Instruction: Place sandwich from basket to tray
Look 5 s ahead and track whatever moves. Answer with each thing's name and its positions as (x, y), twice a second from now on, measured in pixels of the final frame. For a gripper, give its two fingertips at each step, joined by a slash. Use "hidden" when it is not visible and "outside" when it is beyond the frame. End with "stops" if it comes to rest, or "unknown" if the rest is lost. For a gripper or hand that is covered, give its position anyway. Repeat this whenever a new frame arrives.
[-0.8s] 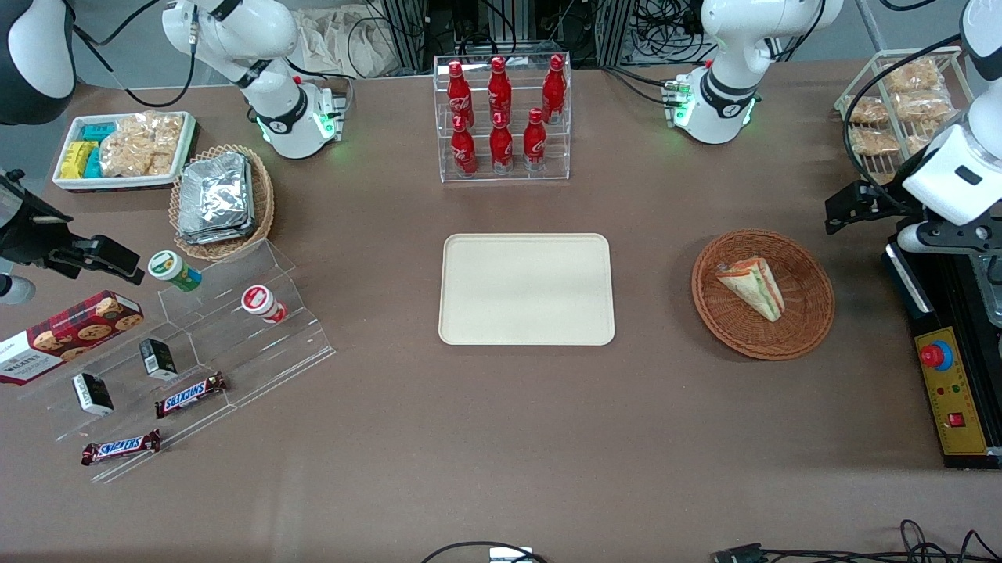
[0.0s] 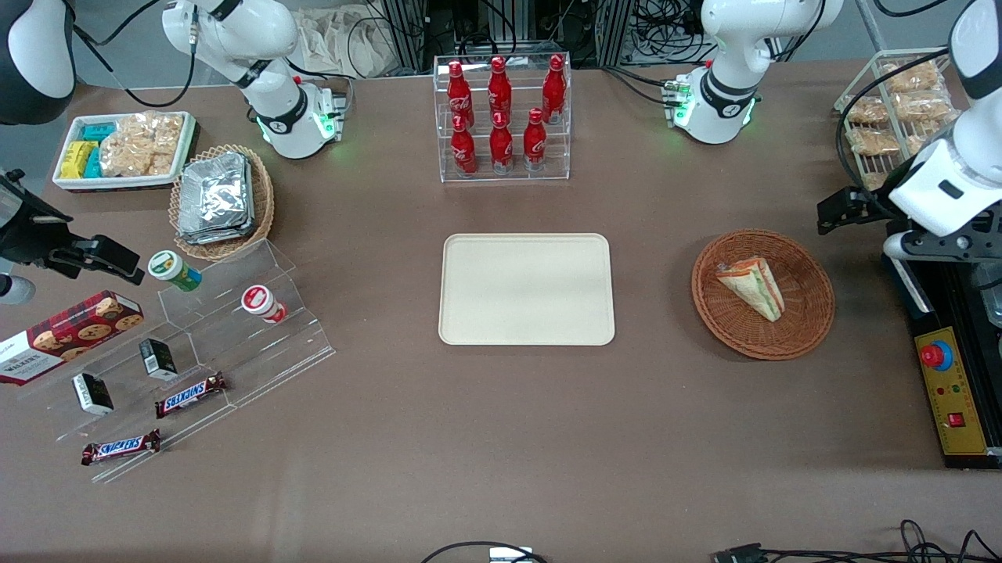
wrapped triangular sandwich: (753, 288) (753, 288) (753, 288) (753, 288) (753, 288) (753, 288) (754, 288) (761, 286) (768, 280) (744, 282) (703, 284)
gripper: (822, 230)/(885, 232) (817, 251)/(870, 244) (783, 264)/(824, 244) (759, 272)/(792, 250) (746, 280)/(776, 258) (736, 285)/(764, 264) (743, 282)/(754, 273) (753, 278)/(758, 274) (763, 266)/(769, 263) (741, 262)/(750, 260) (698, 261)/(707, 261)

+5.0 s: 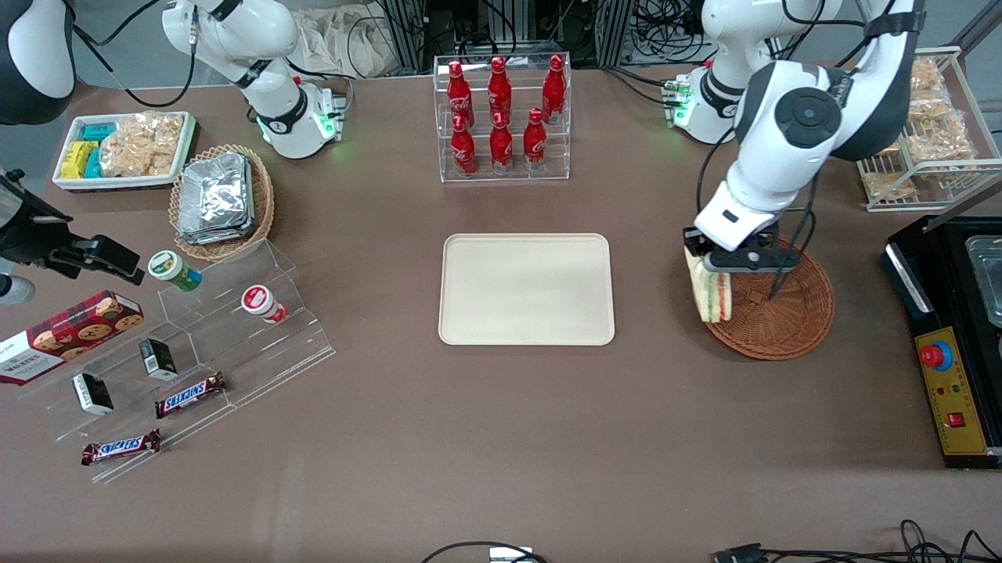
wrapped triangular sandwich: (708, 285) (652, 280) (605, 274) (592, 278) (580, 284) stops
gripper: (703, 262)/(712, 262) (647, 252)/(655, 254) (602, 247)/(610, 248) (588, 258)/(596, 259) (574, 263)/(581, 264) (569, 265)/(579, 266) (556, 266)/(593, 271) (576, 296)/(620, 294) (610, 317)/(657, 308) (645, 332)/(693, 318) (696, 322)/(747, 310)

